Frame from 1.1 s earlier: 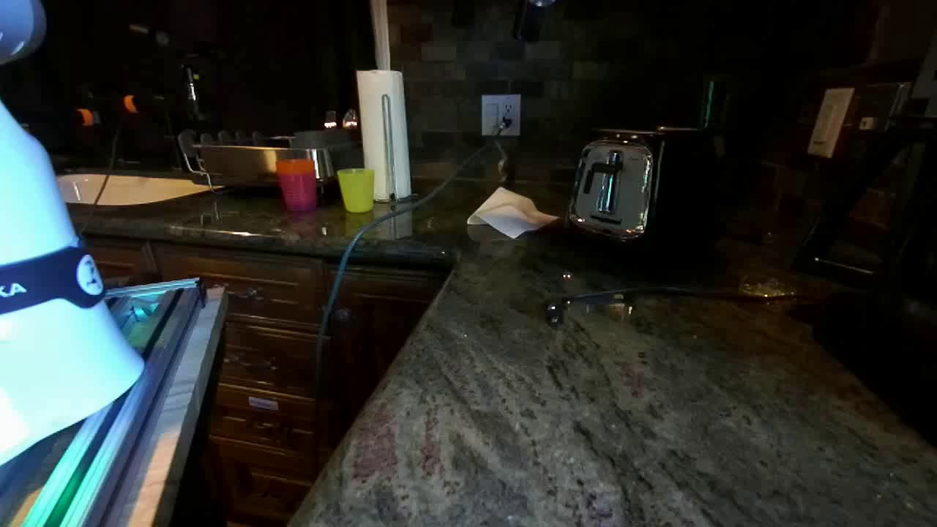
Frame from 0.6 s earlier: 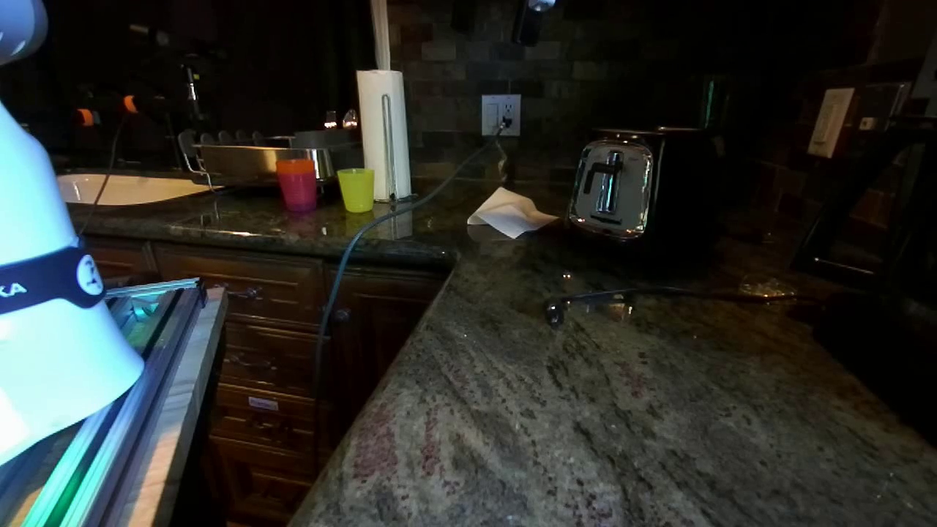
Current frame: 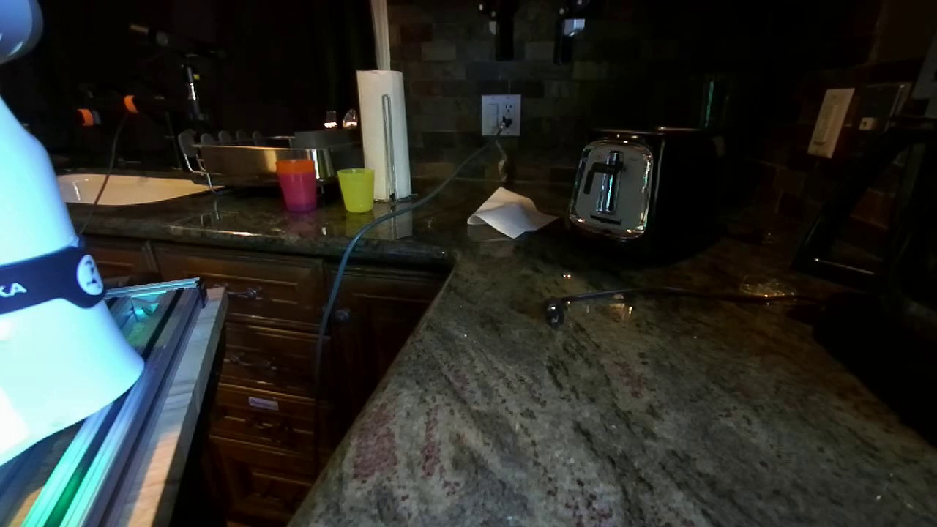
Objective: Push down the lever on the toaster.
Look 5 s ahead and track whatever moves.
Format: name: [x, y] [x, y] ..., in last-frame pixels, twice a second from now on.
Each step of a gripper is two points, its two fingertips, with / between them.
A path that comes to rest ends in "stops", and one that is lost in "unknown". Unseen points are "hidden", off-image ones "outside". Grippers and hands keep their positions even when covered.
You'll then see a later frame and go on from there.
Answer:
black toaster lever: [603, 168] [603, 168] [603, 168] [603, 168] [603, 168] [603, 168] [603, 168] [603, 168] [603, 168] [602, 184] [601, 205]
gripper: [563, 65]/[507, 62] [558, 102]/[540, 101] [570, 123]/[570, 123] [590, 143]/[589, 143] [598, 146]/[597, 146] [608, 154]/[608, 154] [605, 163]/[604, 163] [605, 164]/[605, 163] [609, 159]/[608, 159] [616, 166]/[616, 166] [607, 194]/[607, 194]

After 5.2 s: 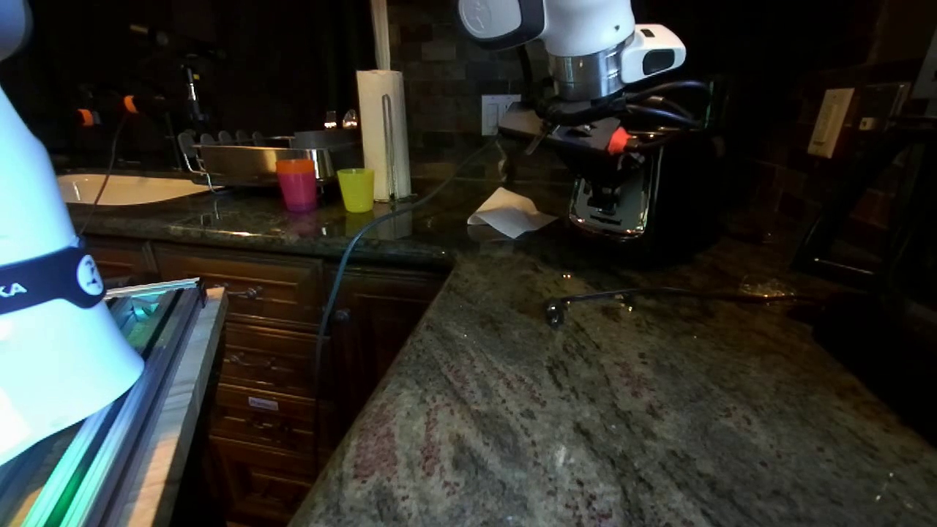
black toaster lever: [600, 214] [600, 217] [600, 219] [600, 218] [600, 216] [600, 212] [603, 180] [603, 169] stops
gripper: [601, 203]/[600, 203] [601, 208]/[600, 208] [600, 215]/[600, 214] [601, 214]/[600, 214] [601, 212]/[601, 211] [602, 205]/[601, 205] [604, 173]/[604, 173] [597, 166]/[596, 166] [566, 159]/[565, 158] [536, 136]/[513, 130] [538, 96]/[496, 90]

